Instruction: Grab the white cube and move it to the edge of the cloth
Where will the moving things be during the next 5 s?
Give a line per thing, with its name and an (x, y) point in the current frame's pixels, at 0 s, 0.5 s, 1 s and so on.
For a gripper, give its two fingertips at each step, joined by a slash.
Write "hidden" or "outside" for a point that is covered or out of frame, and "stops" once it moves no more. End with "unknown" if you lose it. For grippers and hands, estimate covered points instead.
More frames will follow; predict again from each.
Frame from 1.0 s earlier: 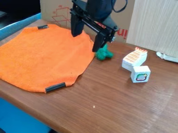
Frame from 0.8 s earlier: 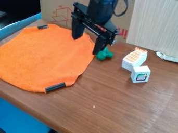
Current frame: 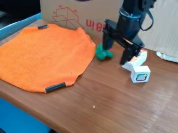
white sushi cube: (140, 74) (140, 74) (140, 74) (140, 74) (140, 74) (134, 72) (111, 66) (89, 60) (66, 54) (37, 48) (15, 42)
black robot gripper: (107, 49)/(123, 64) (117, 49)/(131, 63) (129, 53)/(141, 67) (133, 56)/(143, 71) (135, 61)/(143, 73) (132, 65)/(137, 71) (108, 59)/(114, 65) (85, 53)/(91, 58) (61, 47)/(69, 52) (31, 42)/(40, 46) (9, 37)/(18, 40)

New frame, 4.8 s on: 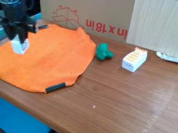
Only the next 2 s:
white sushi cube: (20, 44) (6, 39) (0, 39) (2, 43) (4, 47)
black robot gripper: (13, 39)/(23, 42) (2, 34)/(10, 37) (0, 35)/(2, 38) (0, 39)/(4, 42) (0, 43)/(7, 46)

